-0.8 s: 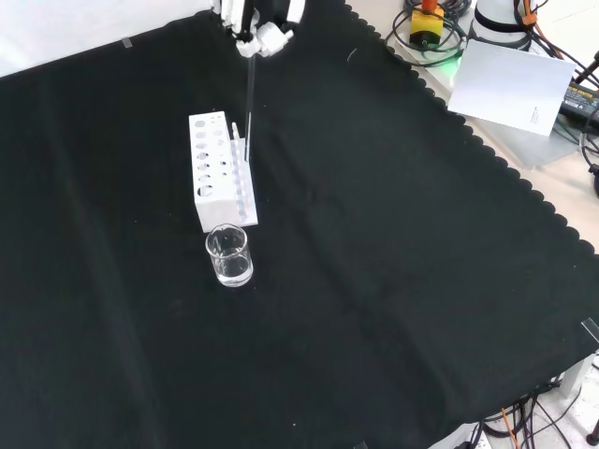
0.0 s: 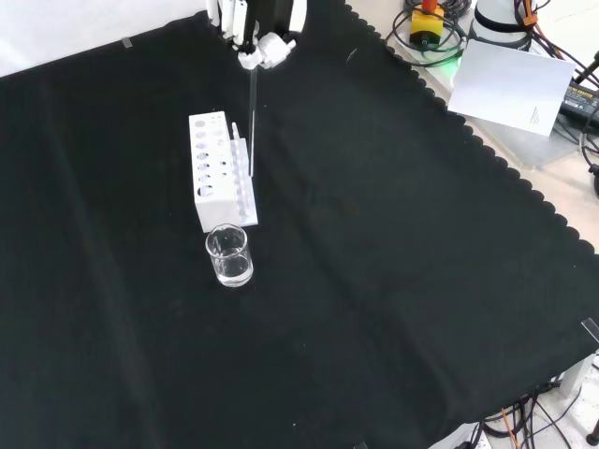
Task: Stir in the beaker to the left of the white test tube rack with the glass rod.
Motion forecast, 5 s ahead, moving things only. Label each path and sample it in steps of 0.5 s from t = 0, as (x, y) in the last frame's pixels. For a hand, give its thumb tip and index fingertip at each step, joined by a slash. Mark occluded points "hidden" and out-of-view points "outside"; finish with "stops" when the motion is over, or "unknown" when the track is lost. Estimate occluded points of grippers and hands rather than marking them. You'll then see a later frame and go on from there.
glass rod: (253, 109) (249, 135) (245, 160) (227, 173) (220, 188) (213, 203) (215, 204) (225, 201) (233, 219) (217, 218) (219, 205)
five-fingered robot hand: (250, 62)/(248, 51) (246, 89)/(243, 78) (241, 116)/(239, 106) (223, 129)/(220, 119) (212, 147)/(209, 137) (202, 164)/(199, 155) (205, 166)/(202, 158) (219, 164)/(216, 156) (230, 185)/(227, 178) (209, 183)/(207, 175) (213, 168)/(211, 161)

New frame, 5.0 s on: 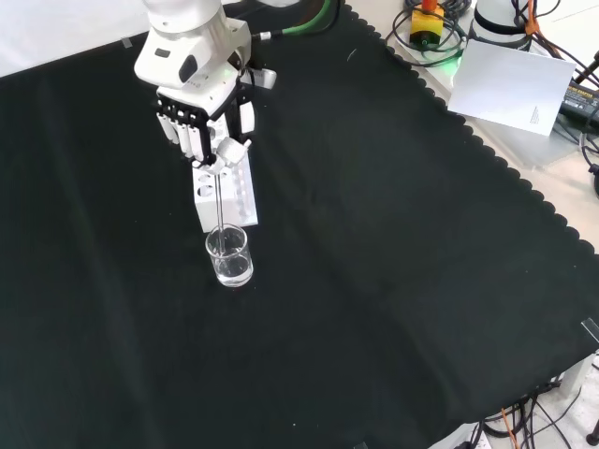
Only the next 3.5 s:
glass rod: (219, 205) (242, 208) (236, 216) (229, 224) (230, 212) (240, 215) (236, 219) (224, 204)
five-fingered robot hand: (213, 168)/(211, 161) (241, 173)/(239, 165) (233, 182)/(231, 174) (226, 191)/(223, 182) (227, 178)/(225, 169) (240, 182)/(237, 174) (233, 184)/(231, 176) (221, 167)/(218, 159)

